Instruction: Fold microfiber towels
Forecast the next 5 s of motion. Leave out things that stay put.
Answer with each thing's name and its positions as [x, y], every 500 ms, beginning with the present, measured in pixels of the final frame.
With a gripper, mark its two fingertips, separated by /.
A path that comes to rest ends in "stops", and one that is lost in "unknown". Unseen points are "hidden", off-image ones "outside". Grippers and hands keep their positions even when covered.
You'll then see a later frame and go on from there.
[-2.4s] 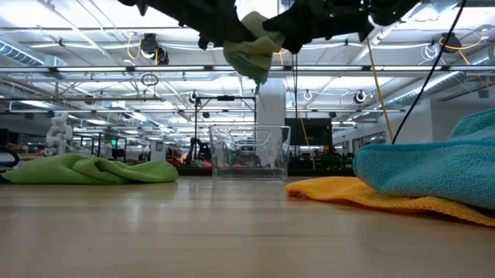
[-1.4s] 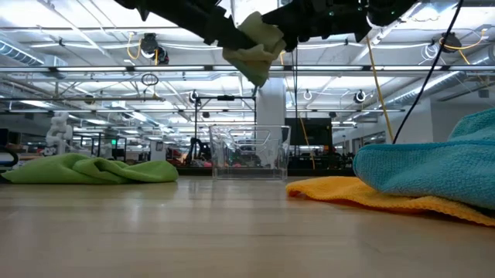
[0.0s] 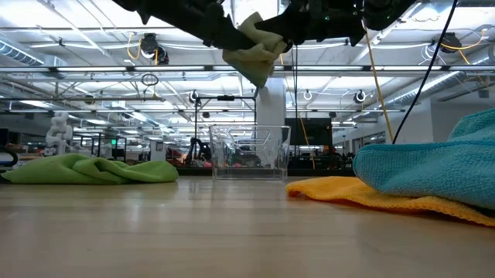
pale green towel: [254, 49] [254, 56] [256, 59] [257, 60] [257, 58] [256, 54] [253, 51] [246, 49] [252, 20] [256, 13] [254, 17]
robot's left gripper: [256, 48]/[256, 48] [249, 56]/[254, 54] [240, 61]/[249, 54] [242, 72]/[250, 63] [245, 66]/[249, 57] [245, 62]/[250, 52] [243, 58]/[244, 57] [237, 51]/[238, 50] [237, 16]/[236, 13] [241, 11]/[240, 7] [241, 28]/[242, 25]
robot's right gripper: [252, 27]/[252, 28] [253, 32]/[252, 34] [254, 43]/[254, 44] [253, 37]/[253, 38] [253, 35]/[253, 36] [252, 32]/[252, 32] [252, 30]/[252, 32] [270, 20]/[274, 33] [284, 4]/[279, 26] outside/[254, 13] [255, 1]/[254, 23]

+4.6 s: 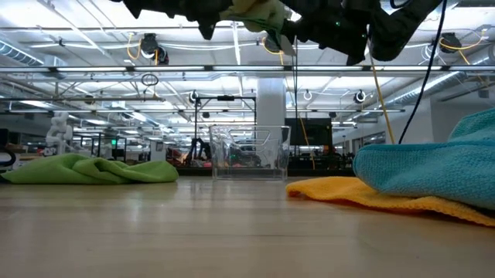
pale green towel: [257, 12] [254, 17] [256, 22] [257, 50] [258, 81] [259, 108] [254, 117] [250, 126] [248, 129] stops
clear plastic bin: [250, 152] [250, 152] [250, 152] [250, 152] [250, 152] [248, 152] [237, 152] [225, 152] stops
robot's left gripper: [242, 12]/[241, 8] [242, 28]/[242, 25] [248, 36]/[249, 33] [235, 54]/[241, 46] [207, 62]/[218, 58] [206, 73]/[216, 70] [216, 101]/[223, 100] [218, 104]/[225, 103] [234, 120]/[241, 124] [244, 112]/[252, 128] [246, 126]/[246, 128]
robot's right gripper: outside/[254, 12] [254, 2]/[254, 23] [254, 14]/[256, 24] [257, 34]/[258, 36] [256, 73]/[258, 73] [256, 120]/[256, 117] [248, 133]/[247, 130] stops

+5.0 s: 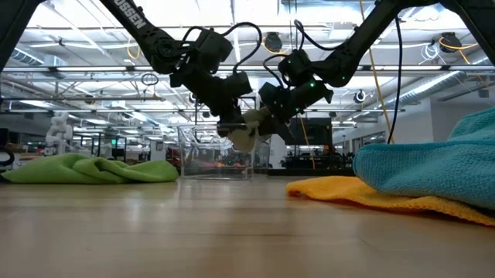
pale green towel: [247, 130] [242, 138] [235, 147] [230, 153] [229, 158] [228, 159] stops
robot's left gripper: [246, 126]/[246, 128] [238, 132]/[238, 134] [230, 139]/[230, 142] [228, 145]/[227, 148] [228, 152]/[227, 158] [226, 151]/[224, 161] [229, 150]/[228, 156] [228, 141]/[229, 144] [218, 131]/[218, 132] [224, 158]/[225, 159] [230, 136]/[231, 137]
robot's right gripper: [248, 132]/[247, 127] [266, 114]/[263, 105] [286, 93]/[287, 83] [290, 89]/[291, 79] [290, 89]/[291, 80] [290, 89]/[291, 80] [290, 90]/[292, 80] [290, 90]/[292, 81] stops

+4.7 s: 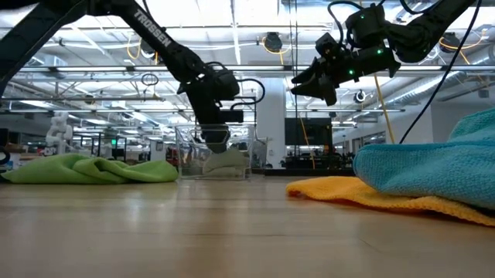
blue towel: [444, 164] [444, 164] [444, 164] [444, 164] [444, 164] [445, 159] [418, 109] [379, 102] [337, 110] [307, 117] [283, 124]
robot's left gripper: [227, 163]/[227, 163] [224, 106]/[228, 108] [230, 99]/[231, 97] [275, 71]/[281, 62] [359, 123]/[380, 117] [379, 165]/[380, 166] [345, 32]/[346, 31] outside outside outside outside
robot's right gripper: [290, 90]/[292, 81] [284, 89]/[286, 88] [304, 100]/[296, 107] [348, 88]/[332, 97] [374, 90]/[352, 96] [394, 87]/[366, 94] [415, 71]/[382, 86] [423, 78]/[388, 85] [353, 24]/[343, 32] outside [262, 63]/[267, 76]

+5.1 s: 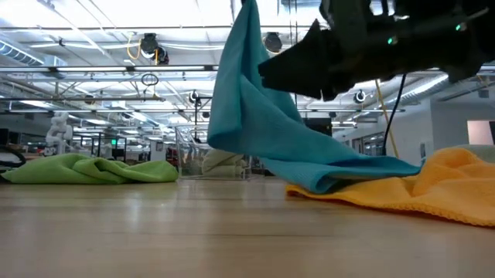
blue towel: [278, 126] [278, 126] [278, 126] [275, 121] [283, 73] [282, 81] [294, 92] [306, 93] [297, 126] [293, 155] [298, 169]
robot's left gripper: outside outside outside [238, 1]/[238, 1] outside outside outside outside [191, 27]/[191, 26] [202, 105]/[203, 105] [213, 135]/[214, 136]
robot's right gripper: [257, 74]/[263, 85] [238, 94]/[247, 102] [245, 105]/[247, 106] [270, 73]/[270, 74] outside outside outside outside [380, 66]/[380, 66] [365, 120]/[365, 120] [361, 138]/[361, 138]

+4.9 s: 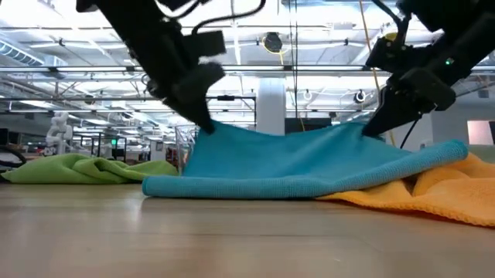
blue towel: [298, 168] [299, 174] [300, 180] [298, 180] [297, 180] [287, 181] [244, 185] [201, 188] [166, 191] stops
robot's left gripper: [211, 131]/[211, 131] [212, 157]/[214, 159] [202, 116]/[208, 117] [186, 110]/[186, 110] [176, 158]/[160, 182] [160, 189]/[157, 192] [43, 182]/[38, 184] outside [29, 121]/outside outside outside
robot's right gripper: [361, 136]/[361, 136] [364, 148]/[363, 148] [357, 118]/[355, 122] [359, 90]/[354, 99] [341, 105]/[337, 114] [314, 96]/[313, 105] [287, 89]/[288, 98] [297, 97]/[295, 106] [301, 85]/[299, 99] [255, 86]/[257, 99] [194, 57]/[200, 74]

